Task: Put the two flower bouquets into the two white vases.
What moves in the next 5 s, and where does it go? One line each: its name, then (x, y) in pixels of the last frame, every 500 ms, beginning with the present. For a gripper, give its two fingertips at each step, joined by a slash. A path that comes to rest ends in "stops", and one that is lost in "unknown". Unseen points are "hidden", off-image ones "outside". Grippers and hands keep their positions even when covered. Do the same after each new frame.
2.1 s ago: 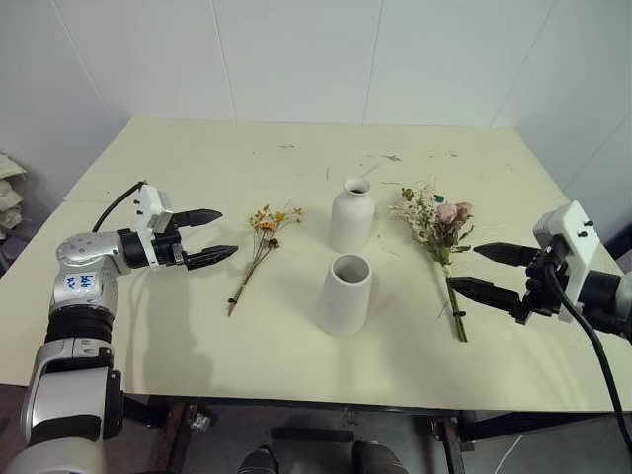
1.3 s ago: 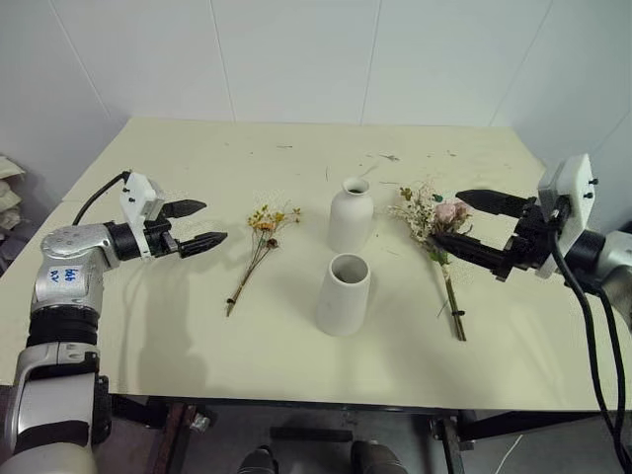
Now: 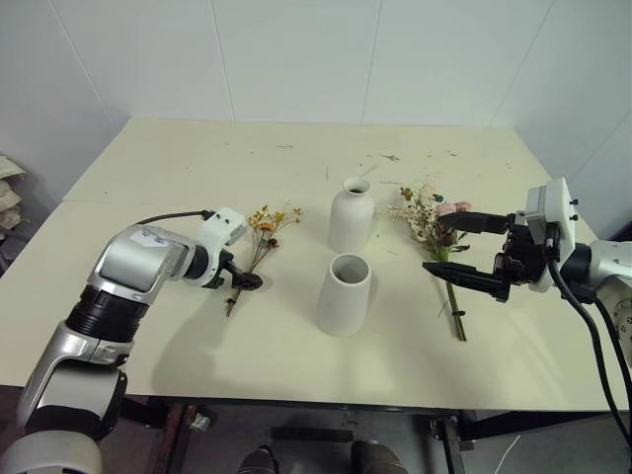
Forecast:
yellow dried flower bouquet: (263, 247) (262, 243) (279, 201) (311, 65) (353, 32) (374, 57) (384, 71) (379, 72) (366, 55) (384, 65) (395, 93)
pink rose bouquet: (437, 243) (437, 243) (440, 243) (444, 245) (446, 246) (446, 246) (446, 246) (446, 246) (449, 247) (454, 249) (454, 249)
left gripper: (234, 259)/(263, 282) (240, 269)/(248, 276) (254, 235)/(260, 239) (295, 134)/(301, 138) (357, 94)/(363, 97) (370, 123)/(376, 126) (376, 139)/(382, 142) (373, 139)/(379, 142) (366, 122)/(372, 125) (379, 132)/(385, 135) (381, 148)/(391, 152)
right gripper: (436, 219)/(423, 265) (441, 217)/(425, 261) (456, 217)/(436, 262) (490, 218)/(458, 250) (497, 238)/(458, 269) (514, 237)/(470, 267) (523, 242)/(476, 270) (529, 245)/(480, 273) (531, 242)/(481, 270) (531, 244)/(482, 271) (532, 248)/(481, 275)

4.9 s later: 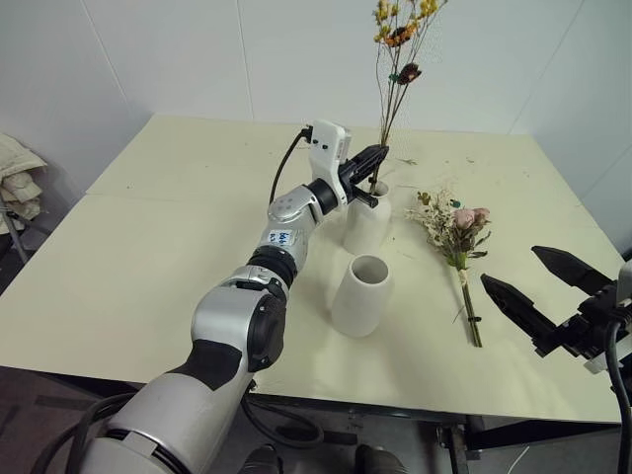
yellow dried flower bouquet: (397, 79) (388, 150) (383, 146) (381, 144) (373, 141) (368, 141) (363, 140) stops
pink rose bouquet: (454, 249) (454, 249) (454, 249) (452, 248) (446, 246) (443, 244) (439, 242) (434, 241) stops
left gripper: (383, 145)/(389, 148) (372, 158)/(398, 170) (359, 156)/(389, 183) (304, 168)/(319, 204) (224, 192)/(233, 231) (214, 199)/(221, 241) (204, 206)/(208, 251) (201, 212)/(203, 258) (215, 207)/(218, 251) (223, 203)/(226, 246) (217, 207)/(221, 251)
right gripper: (531, 249)/(481, 276) (534, 244)/(483, 272) (536, 243)/(485, 270) (516, 254)/(472, 278) (497, 277)/(458, 292) (484, 271)/(451, 285) (471, 264)/(443, 278) (462, 257)/(441, 270) (468, 251)/(445, 262) (462, 254)/(432, 267) (470, 260)/(436, 272)

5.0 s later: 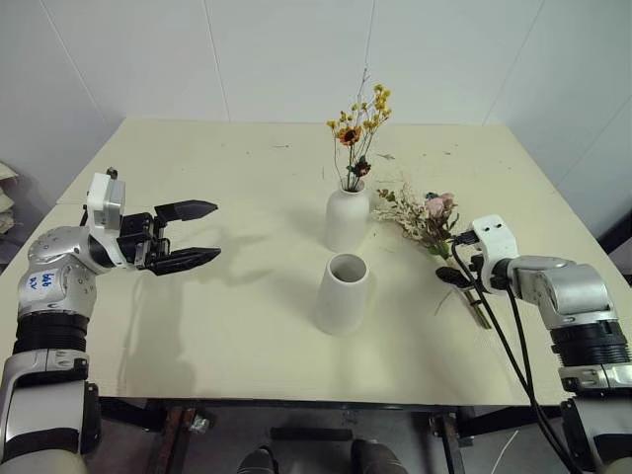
pink rose bouquet: (433, 239) (433, 239) (433, 240) (517, 113) (403, 44) (346, 69) (303, 99) (298, 126) (281, 178) (298, 178) (298, 180)
left gripper: (217, 207)/(221, 251) (219, 208)/(222, 252) (221, 208)/(224, 253) (221, 205)/(225, 250) (231, 199)/(234, 243) (232, 201)/(235, 244) (236, 204)/(238, 247) (238, 206)/(240, 249) (241, 206)/(242, 248) (244, 202)/(248, 243) (235, 199)/(246, 238)
right gripper: (470, 260)/(436, 272) (464, 262)/(429, 274) (453, 269)/(444, 274) (520, 179)/(512, 183) (396, 113)/(382, 118) (345, 154)/(332, 162) (323, 188)/(312, 195) (324, 217)/(314, 225) (339, 222)/(317, 256) (393, 236)/(370, 282) (473, 245)/(446, 287)

